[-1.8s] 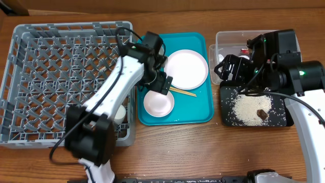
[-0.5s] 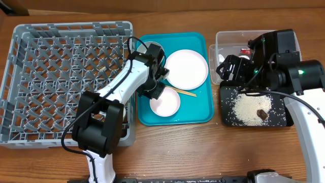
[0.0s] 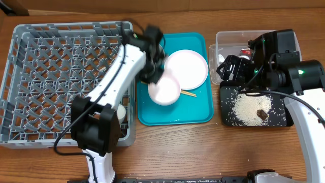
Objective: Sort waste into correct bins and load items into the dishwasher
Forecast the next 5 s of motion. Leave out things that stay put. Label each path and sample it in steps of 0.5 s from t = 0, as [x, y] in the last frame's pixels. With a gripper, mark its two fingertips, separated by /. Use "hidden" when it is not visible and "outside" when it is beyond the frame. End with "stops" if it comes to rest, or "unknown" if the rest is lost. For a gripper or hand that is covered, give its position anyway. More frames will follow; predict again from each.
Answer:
small pink bowl: [164, 89] hidden hidden [103, 40] [104, 40] [106, 39] [108, 41] [115, 49] [117, 54] stops
robot's left gripper: [150, 81]/[151, 81] [93, 26]/[93, 26] [91, 32]/[91, 32] [96, 38]/[96, 38] [99, 37]/[99, 37] [99, 38]/[99, 38] [104, 36]/[104, 36] [102, 35]/[111, 41] [102, 38]/[122, 47] [134, 47]/[157, 50] [149, 58]/[166, 54]

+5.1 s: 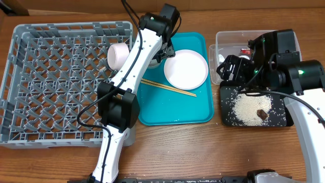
small grey bowl: [150, 55] hidden hidden hidden [158, 54] [151, 48] [136, 55] [115, 62] [95, 69] [90, 74] [97, 79]
pink plate: [186, 70] [186, 70] [186, 70] [186, 70] [194, 81] stops
robot's left gripper: [150, 60]/[165, 55] [151, 73]/[160, 63] [152, 69]/[159, 59] [150, 69]/[154, 64] [149, 62]/[149, 62] [132, 45]/[132, 45] [100, 59]/[100, 59] [67, 65]/[67, 65] [70, 60]/[70, 60] [82, 69]/[82, 69] [93, 72]/[93, 72]

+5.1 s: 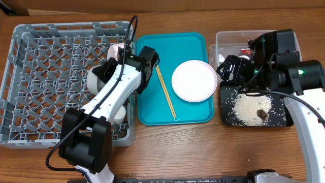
small grey bowl: [99, 80] [98, 76] [102, 75] [107, 73] [111, 72] [109, 67] [110, 68] [111, 68] [111, 68] [105, 61] [72, 45]
robot's left gripper: [93, 72]/[93, 72] [93, 69]/[93, 69] [98, 64]/[98, 65] [101, 59]/[106, 68] [115, 61]/[118, 69] [108, 69]/[115, 76] [104, 58]/[126, 56] [90, 56]/[108, 58] [104, 62]/[112, 64] [105, 61]/[105, 61] [47, 55]/[47, 55]

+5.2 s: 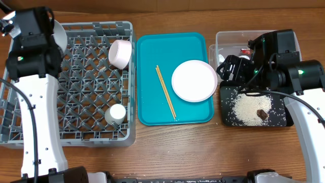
small grey bowl: [52, 38] [69, 21] [78, 33] [75, 40] [72, 40] [76, 42] [83, 47] [90, 52] [94, 54] stops
robot's left gripper: [28, 51]/[28, 51] [60, 28]/[60, 28] [67, 34]/[67, 34] [65, 42]/[65, 42] [61, 43]/[61, 43] [63, 44]/[63, 44] [69, 46]/[71, 45] [74, 48]/[94, 51] [79, 44]/[100, 49] [94, 38]/[118, 42] [100, 41]/[124, 46]

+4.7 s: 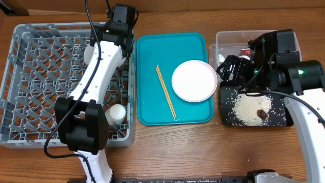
pink plate: [194, 81] [194, 81] [194, 81] [197, 80] [199, 80] [180, 66] [113, 65] [86, 71] [73, 76] [81, 82] [85, 85]
robot's left gripper: [95, 38]/[120, 42] [118, 37]/[144, 44] [159, 58]/[180, 62] [169, 72]/[187, 73] [178, 75]/[178, 75] [157, 62]/[158, 62] [70, 76]/[70, 76] [47, 71]/[47, 71] [57, 70]/[57, 70] [66, 72]/[66, 73] [57, 70]/[80, 74]

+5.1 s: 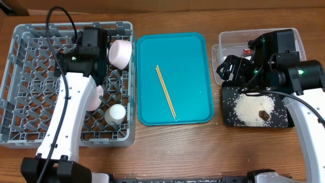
wooden chopstick: [167, 91] [167, 91] [167, 91] [167, 91] [167, 91] [167, 91] [167, 91] [167, 91] [169, 91] [168, 89] [133, 79]
robot's left gripper: [57, 67]/[82, 70] [106, 44]/[136, 47] [151, 73]/[177, 72] [156, 82]/[178, 78] [158, 82]/[178, 76] [160, 81]/[180, 74] [161, 80]/[181, 73] [161, 79]/[181, 72] [163, 82]/[178, 77] [168, 87]/[168, 87] [122, 58]/[122, 58]

